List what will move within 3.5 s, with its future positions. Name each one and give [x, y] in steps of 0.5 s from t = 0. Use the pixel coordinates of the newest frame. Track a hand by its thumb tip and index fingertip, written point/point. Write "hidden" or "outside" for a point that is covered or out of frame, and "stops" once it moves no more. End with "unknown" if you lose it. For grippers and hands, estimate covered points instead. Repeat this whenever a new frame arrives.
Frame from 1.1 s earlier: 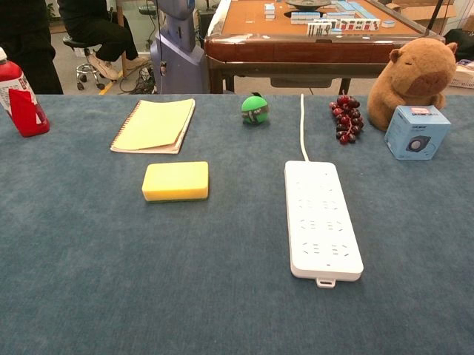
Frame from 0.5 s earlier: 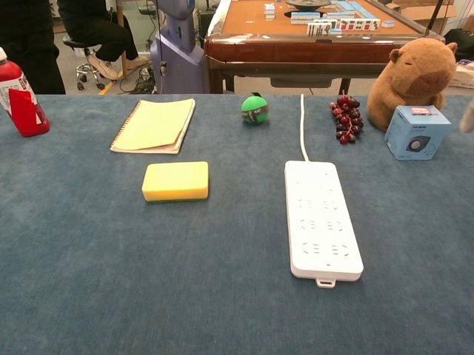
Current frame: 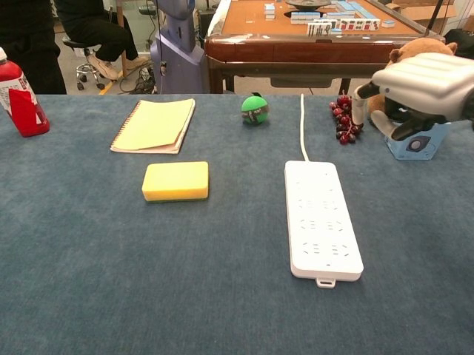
robot hand: [376, 115]/[358, 122] [335, 139]/[323, 150] [327, 153]/[316, 164] [325, 160]/[314, 171] [324, 162]/[314, 175] [333, 150]/[321, 160] [380, 130]/[363, 133] outside

